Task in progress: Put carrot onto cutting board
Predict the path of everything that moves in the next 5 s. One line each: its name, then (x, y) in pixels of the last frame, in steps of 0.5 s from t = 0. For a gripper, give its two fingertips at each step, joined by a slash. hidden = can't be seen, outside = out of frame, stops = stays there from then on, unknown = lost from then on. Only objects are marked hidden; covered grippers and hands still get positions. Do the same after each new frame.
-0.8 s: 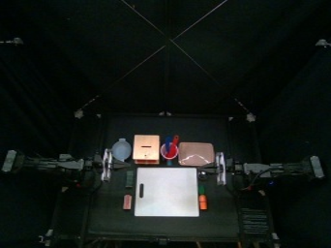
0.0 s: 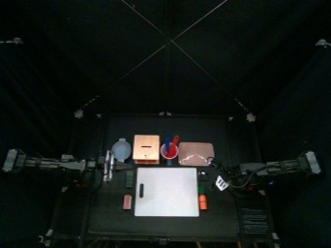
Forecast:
orange toy carrot: (203, 198) (203, 198) (203, 198) (203, 198) (203, 198) (202, 199) (192, 197) (177, 192) (168, 190) stops
robot's right gripper: (209, 187)/(209, 187) (212, 191)/(214, 191) (203, 196)/(213, 195) (199, 199)/(210, 198) (198, 200)/(209, 199) (198, 202)/(207, 201) (188, 200)/(197, 198) (164, 193)/(172, 192) (163, 190)/(172, 189) (164, 190)/(174, 188) (163, 188)/(174, 186)

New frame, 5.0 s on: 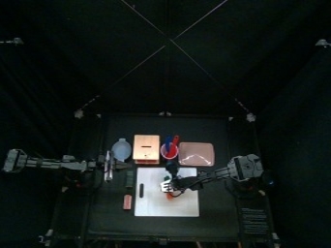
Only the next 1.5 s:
robot's right gripper: (163, 188)/(174, 186) (163, 188)/(174, 186) (161, 182)/(171, 179) (168, 186)/(172, 175)

